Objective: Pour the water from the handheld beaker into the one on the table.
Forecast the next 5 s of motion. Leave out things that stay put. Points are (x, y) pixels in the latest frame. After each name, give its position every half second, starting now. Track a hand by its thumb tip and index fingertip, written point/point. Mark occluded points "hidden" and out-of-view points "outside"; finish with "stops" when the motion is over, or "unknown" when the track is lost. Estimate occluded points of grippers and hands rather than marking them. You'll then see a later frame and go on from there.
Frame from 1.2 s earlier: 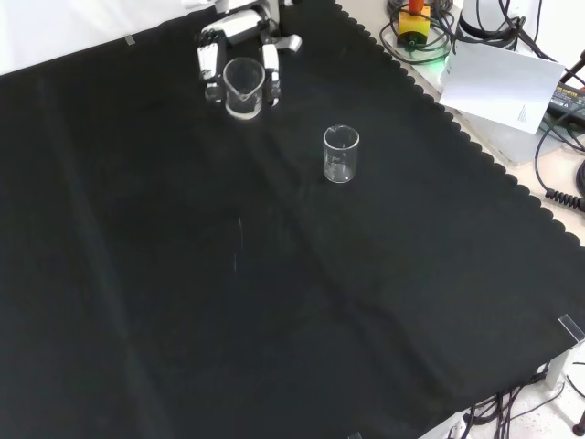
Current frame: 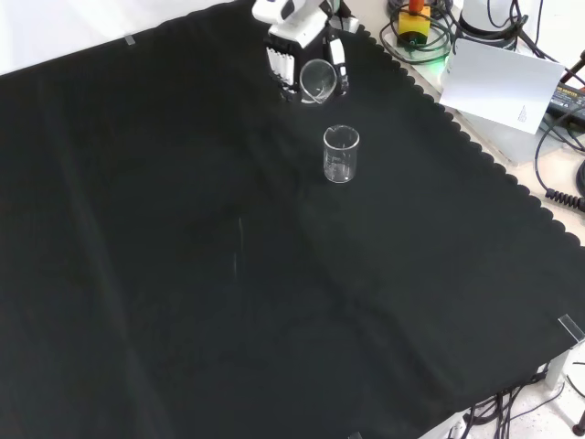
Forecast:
clear glass beaker: (317, 81) (323, 88) (329, 95) (334, 101) (336, 104) (338, 106) (339, 108) (340, 108) (339, 103) (339, 96) (339, 101)
white five-fingered robot hand: (344, 91)/(290, 96) (349, 94)/(297, 104) (353, 98)/(303, 111) (358, 101)/(309, 118) (359, 103)/(312, 122) (361, 106)/(313, 125) (362, 107)/(314, 126) (361, 107)/(314, 126) (362, 101)/(314, 121) (361, 95)/(311, 113) (360, 101)/(312, 122)

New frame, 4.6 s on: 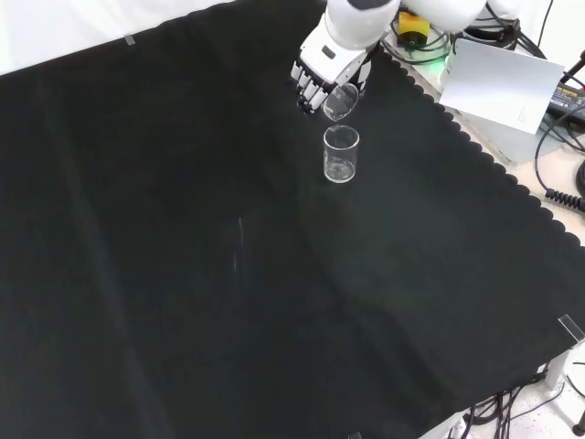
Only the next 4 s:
clear glass beaker: (339, 94) (339, 102) (341, 105) (342, 104) (340, 103) (331, 101) (316, 88) (305, 84) (286, 90)
white five-fingered robot hand: (360, 93)/(311, 112) (360, 102)/(313, 124) (361, 105)/(315, 127) (361, 106)/(316, 128) (361, 104)/(314, 127) (355, 98)/(304, 114) (343, 89)/(288, 100) (333, 91)/(277, 98) (314, 98)/(259, 102)

